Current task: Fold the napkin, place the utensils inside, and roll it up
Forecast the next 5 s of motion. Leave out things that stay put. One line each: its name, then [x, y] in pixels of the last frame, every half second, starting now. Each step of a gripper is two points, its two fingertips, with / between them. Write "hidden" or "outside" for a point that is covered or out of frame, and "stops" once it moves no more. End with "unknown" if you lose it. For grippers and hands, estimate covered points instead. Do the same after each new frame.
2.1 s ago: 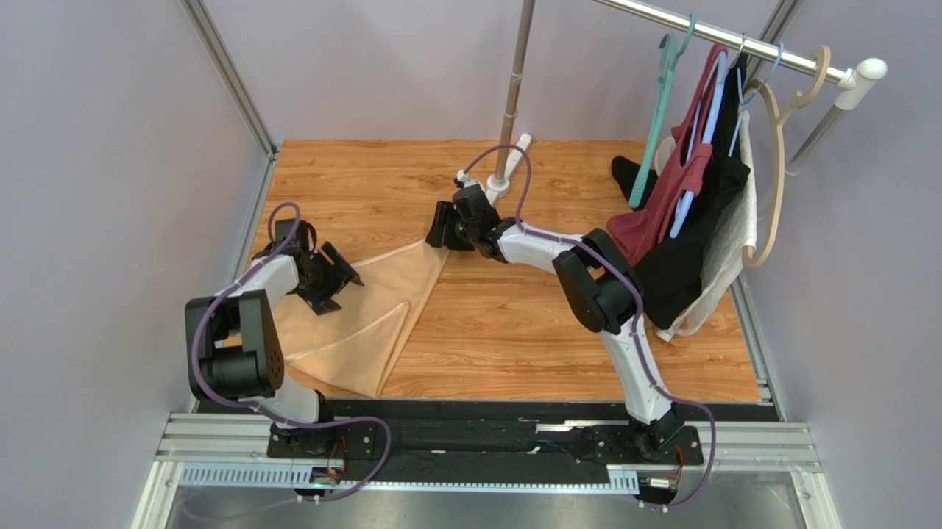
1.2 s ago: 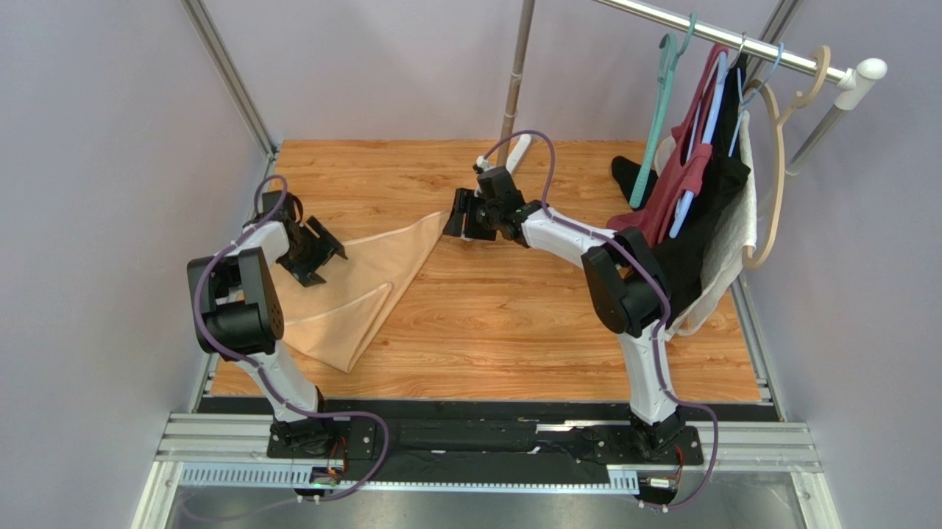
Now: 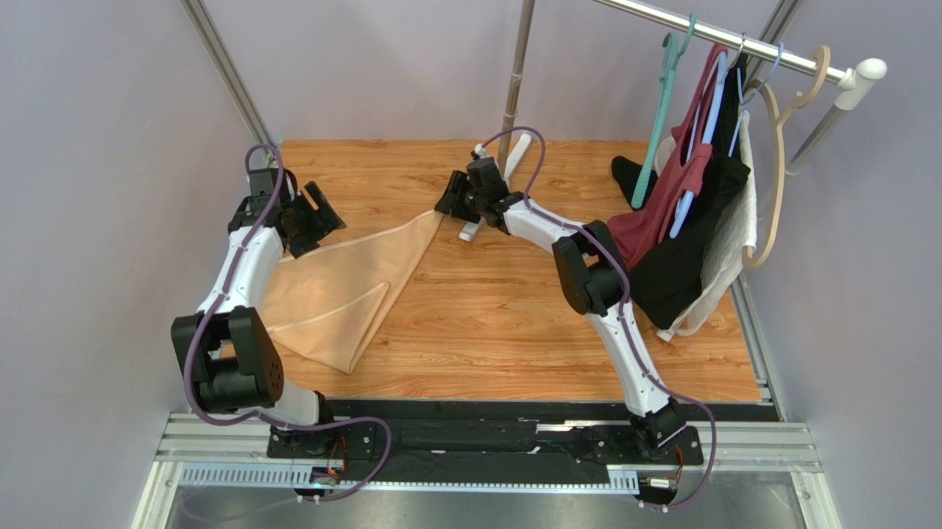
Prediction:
peach cloth napkin: [340, 288] [340, 288] [340, 288] [340, 288] [340, 288] [347, 286] [375, 267] [373, 270] [367, 271] stops
robot's right gripper: [440, 207]/[456, 212] [440, 205]/[453, 210] [437, 207]/[450, 213] [439, 209]/[449, 213] [445, 212]/[448, 213] [451, 213]/[451, 213] [481, 195]/[481, 195] [430, 205]/[430, 205] [391, 244]/[391, 244] [373, 263]/[373, 263] [361, 278]/[361, 278]

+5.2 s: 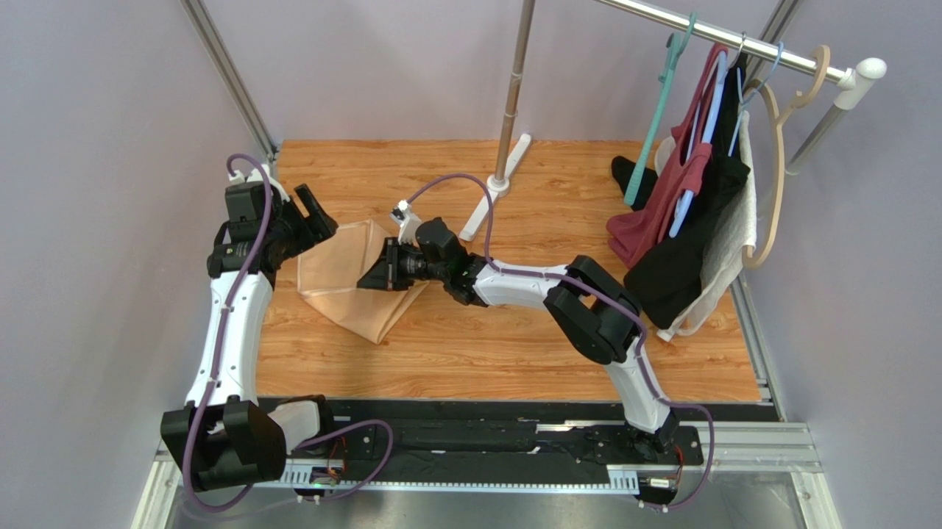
peach cloth napkin: [361, 276] [361, 278] [362, 279] [362, 279] [362, 279] [362, 279] [362, 279] [376, 281] [401, 286] [425, 292] [431, 295]
robot's left gripper: [305, 239]/[335, 224] [305, 239]/[335, 224] [307, 240]/[336, 224] [310, 241]/[339, 226] [317, 273]/[345, 256] [318, 307]/[340, 282] [320, 306]/[340, 280] [321, 303]/[342, 278] [339, 296]/[364, 277] [370, 312]/[397, 303] [393, 347]/[414, 339]
robot's right gripper: [359, 284]/[359, 284] [361, 295]/[361, 295] [365, 312]/[365, 312] [372, 324]/[391, 316] [399, 250]/[418, 244] [407, 254]/[425, 250] [416, 263]/[425, 261] [427, 269]/[427, 269] [463, 291]/[463, 291] [482, 311]/[490, 312] [496, 306]/[513, 309]

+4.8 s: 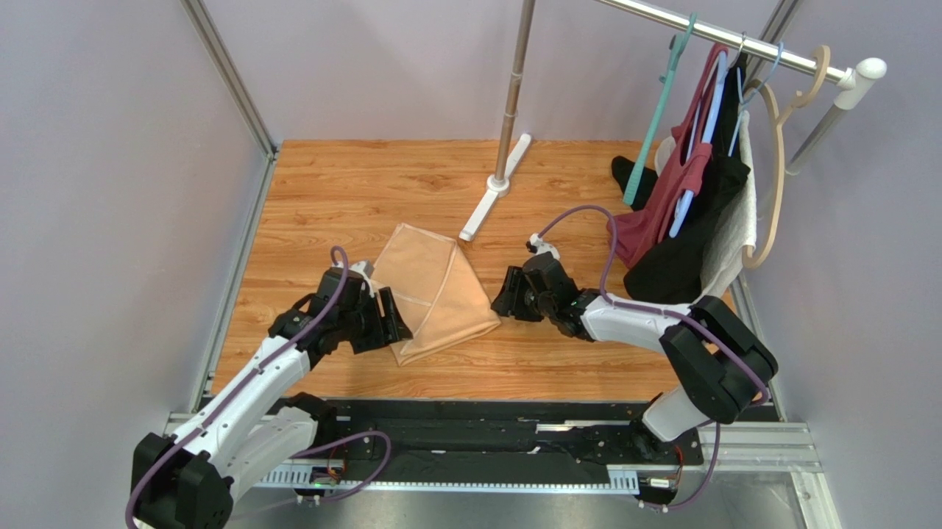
robot's left gripper: [387, 342]/[411, 334] [397, 356]/[414, 349] [402, 352]/[412, 347] [408, 349]/[408, 349] [401, 347]/[401, 347] [394, 353]/[394, 353] [383, 359]/[396, 354] [381, 310]/[413, 309] [440, 294]/[464, 307] [377, 288]/[409, 281] [358, 306]/[383, 290]
robot's right gripper: [493, 306]/[509, 309] [500, 311]/[517, 314] [502, 312]/[518, 315] [502, 312]/[519, 313] [487, 320]/[505, 321] [481, 316]/[498, 318] [477, 314]/[493, 315] [486, 314]/[504, 314] [495, 329]/[512, 329] [463, 344]/[475, 325] [440, 354]/[445, 332]

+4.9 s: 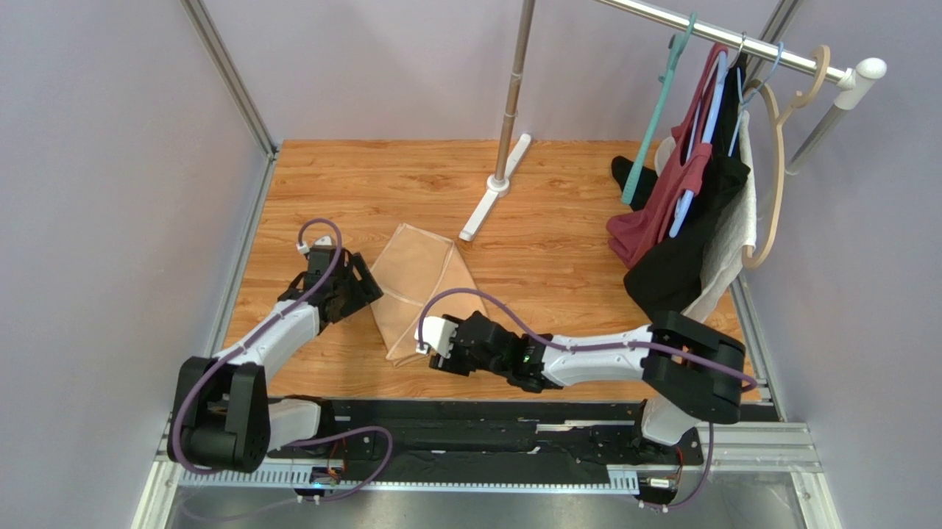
robot's left gripper: [352, 306]/[379, 291] [367, 296]/[391, 280] [374, 289]/[397, 273] [376, 286]/[398, 270] [375, 283]/[398, 267] [357, 272]/[382, 255] [359, 299]/[383, 282] [374, 330]/[394, 314] [385, 351]/[404, 338] [389, 360]/[406, 347] [397, 355]/[407, 348]
robot's right gripper: [442, 354]/[449, 332] [437, 353]/[439, 331] [435, 354]/[436, 333] [431, 347]/[431, 334] [429, 352]/[429, 352] stops

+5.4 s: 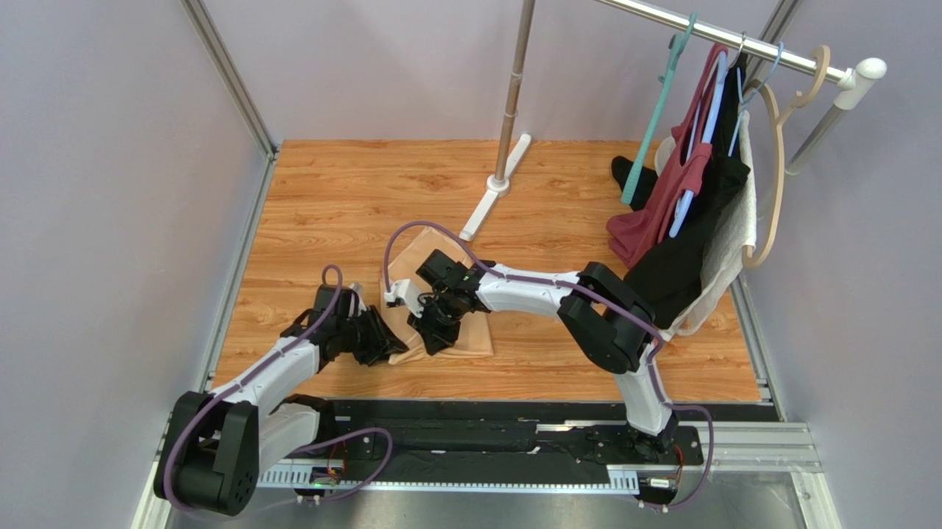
robot's left gripper: [400, 354]/[407, 348] [404, 348]/[405, 347] [405, 350]/[406, 350] [405, 351]/[406, 350] [403, 353]/[404, 352] [404, 355]/[405, 354] [405, 351]/[406, 350] [387, 340]/[403, 327] [365, 321]/[379, 310] [384, 303]/[398, 299] [393, 305]/[407, 304]
robot's right gripper: [430, 352]/[430, 352] [428, 352]/[428, 352] [435, 355]/[439, 335] [419, 371]/[426, 333] [422, 372]/[427, 335] [417, 367]/[421, 330] [417, 354]/[417, 350] [418, 352]/[418, 351] [419, 346]/[419, 345] [418, 339]/[418, 339] [420, 335]/[420, 335]

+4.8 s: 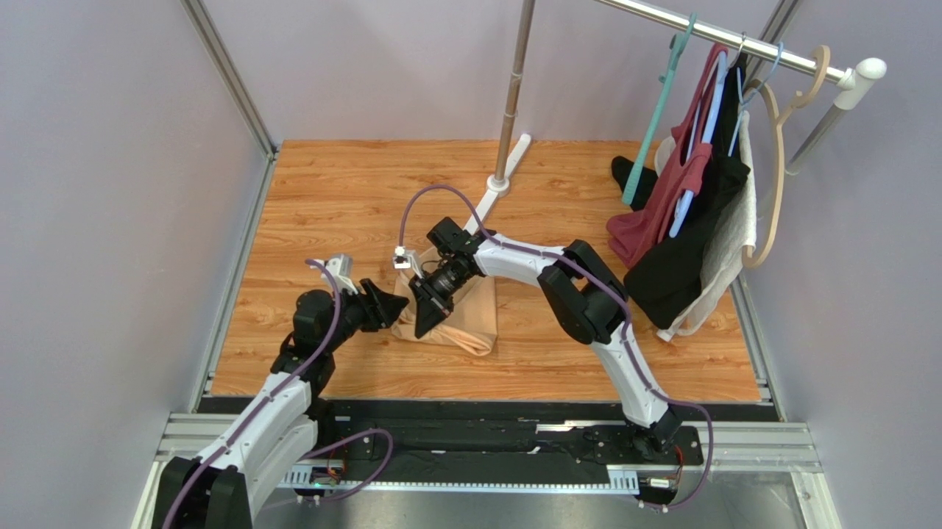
peach cloth napkin: [450, 298] [452, 297] [452, 297] [452, 297] [448, 297] [446, 292] [446, 293] [445, 300] [443, 310] [439, 319] [436, 321]
robot's left gripper: [392, 299]/[406, 298] [401, 311]/[415, 310] [405, 316]/[415, 315] [415, 314]/[415, 314] [410, 321]/[410, 321] [404, 323]/[404, 323] [404, 323]/[404, 323] [401, 317]/[401, 317] [393, 321]/[403, 317] [377, 311]/[394, 303] [362, 296]/[382, 284]
robot's right gripper: [418, 336]/[418, 336] [422, 334]/[422, 334] [422, 334]/[422, 334] [422, 334]/[422, 334] [423, 337]/[425, 336] [436, 313]/[448, 302] [440, 310]/[449, 301] [436, 326]/[439, 322] [437, 335]/[439, 333] [436, 336]/[439, 333] [427, 362]/[434, 348]

